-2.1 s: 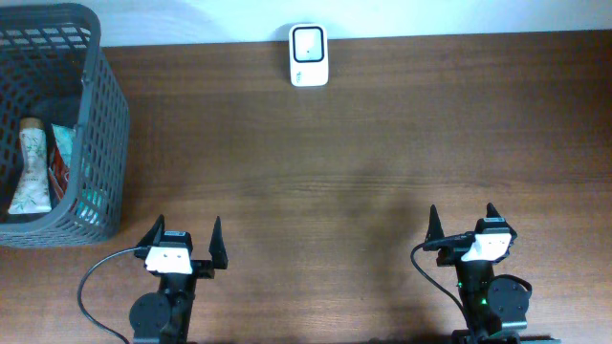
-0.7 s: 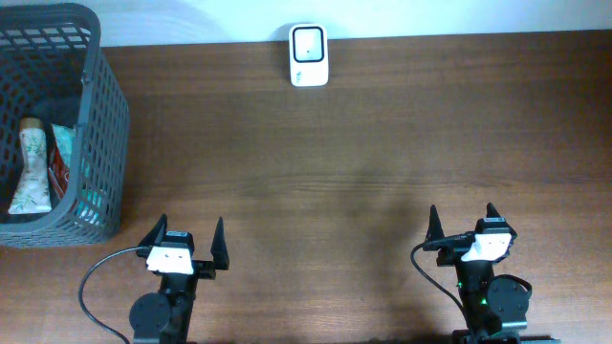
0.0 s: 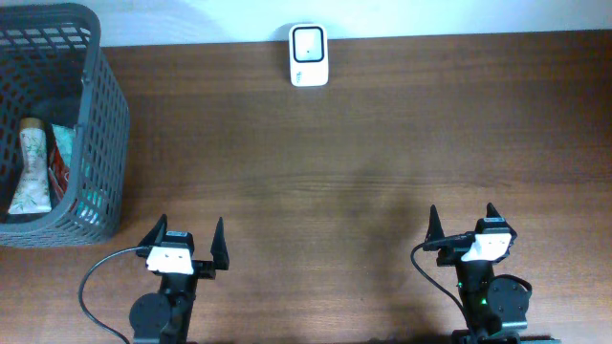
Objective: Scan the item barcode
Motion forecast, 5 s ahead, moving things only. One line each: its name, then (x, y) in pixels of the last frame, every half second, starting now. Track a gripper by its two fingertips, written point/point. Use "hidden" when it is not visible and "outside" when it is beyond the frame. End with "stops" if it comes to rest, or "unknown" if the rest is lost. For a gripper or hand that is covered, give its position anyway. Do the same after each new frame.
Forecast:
teal wipes pouch: (65, 146) (65, 146) (65, 146) hidden hidden (65, 146) (65, 146) (65, 146) (65, 146) (65, 149) (44, 112)
robot's left gripper: (167, 215)/(219, 218) (163, 202)/(222, 214) (115, 233)/(201, 252) (136, 176)/(219, 218) (113, 88)/(193, 110) outside outside/(47, 13) outside/(30, 26) (16, 107)/(60, 95) (60, 138)/(88, 129) (80, 148)/(87, 146)

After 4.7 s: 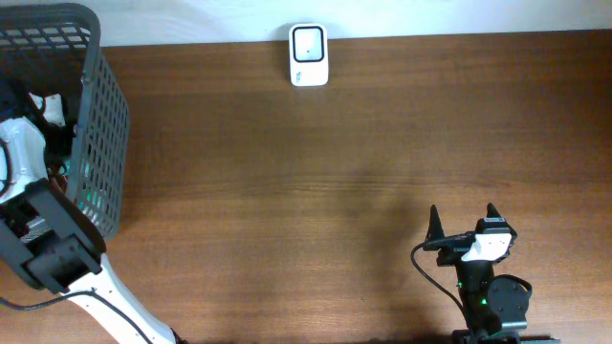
teal wipes pouch: (65, 151) (30, 86) (52, 36) (257, 57) (300, 110) (325, 142) stops
red snack bar: (59, 172) (59, 172) (59, 172) (59, 172) (59, 172) (59, 172) (59, 172) (60, 171) (61, 168) (64, 153) (77, 88)
robot's left gripper: (68, 149)/(94, 141) (55, 111)/(61, 109) outside (273, 75)/(279, 73) (326, 128)/(339, 126) (261, 62)/(306, 47) outside/(20, 41) (28, 129)/(52, 123) (52, 178)/(72, 171) (56, 140)/(56, 140) (36, 23)/(36, 23)

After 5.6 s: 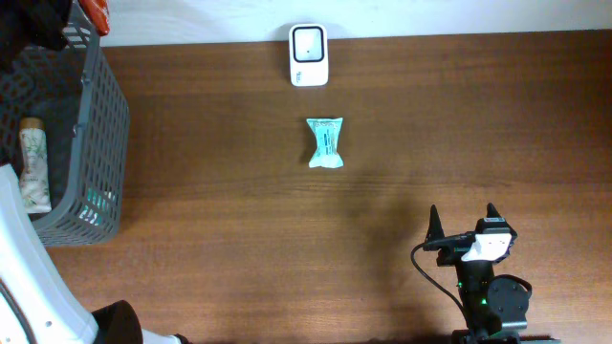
red snack bar: (93, 10) (157, 10) (267, 29) (303, 34) (306, 40) (313, 63) (303, 103) (297, 129) (293, 145) (291, 157) (291, 157)
robot's left gripper: outside outside (278, 0)/(278, 0) (304, 9)/(304, 9) (306, 26)/(306, 26) (309, 65)/(309, 65) (305, 97)/(305, 97) (288, 124)/(288, 124) (276, 143)/(303, 139) (273, 97)/(305, 93) (169, 41)/(218, 28)

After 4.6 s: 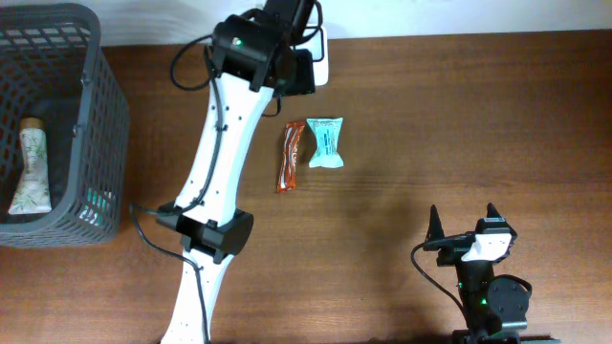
white tube with tan cap: (32, 167) (32, 167) hidden (32, 167) (32, 167) (32, 167) (32, 167) (31, 141) (30, 76) (158, 55) (251, 112)
robot's left gripper: (271, 80)/(306, 76) (139, 41)/(189, 24) outside/(45, 22) outside/(1, 42) (4, 73)/(46, 49) (15, 93)/(53, 78) (17, 149)/(53, 141) (37, 164)/(47, 161) (27, 75)/(28, 74) (151, 23)/(151, 23) (259, 104)/(260, 104)

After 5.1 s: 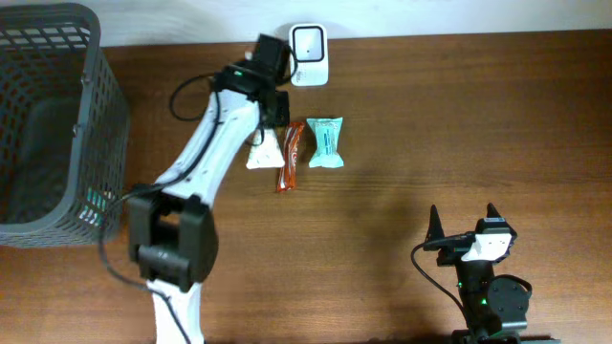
white tube with tan cap: (267, 127) (271, 134) (274, 139) stops
small teal tissue pack: (96, 204) hidden hidden (96, 204) hidden hidden (113, 3) (236, 74) (358, 144) (357, 139) (356, 135)
robot's left gripper: (266, 113)/(266, 112) (258, 106)/(292, 106) outside (16, 165)/(59, 153) (69, 208)/(98, 205) (99, 206)/(101, 206) outside (327, 81)/(331, 80) (351, 130)/(375, 131) (232, 42)/(285, 34) (144, 83)/(196, 74)
robot's right gripper: (436, 207)/(486, 206) (436, 207)/(486, 206) (436, 207)/(486, 206) (436, 207)/(486, 206) (436, 207)/(486, 206) (436, 207)/(486, 206) (436, 207)/(486, 206) (436, 207)/(486, 206) (436, 207)/(486, 206) (436, 207)/(486, 206) (415, 214)/(461, 203)

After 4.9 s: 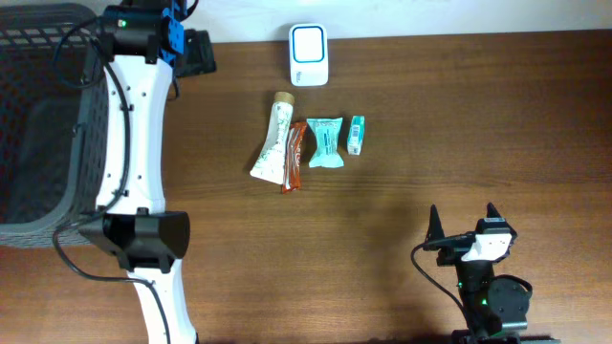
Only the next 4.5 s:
small teal tissue pack: (356, 135) (356, 135) (356, 136) (360, 140) (363, 144) (367, 148) (370, 151) (373, 155) (351, 145) (378, 149)
robot's left gripper: (147, 67)/(200, 57) (153, 105)/(202, 98) stops
robot's right gripper: (435, 207)/(486, 205) (410, 225)/(454, 191) (365, 99)/(389, 97) (350, 132)/(372, 136) (353, 106)/(374, 115) (372, 139)/(384, 143) (372, 133)/(390, 139) (378, 155)/(380, 156) (347, 134)/(347, 135) (379, 149)/(385, 157)

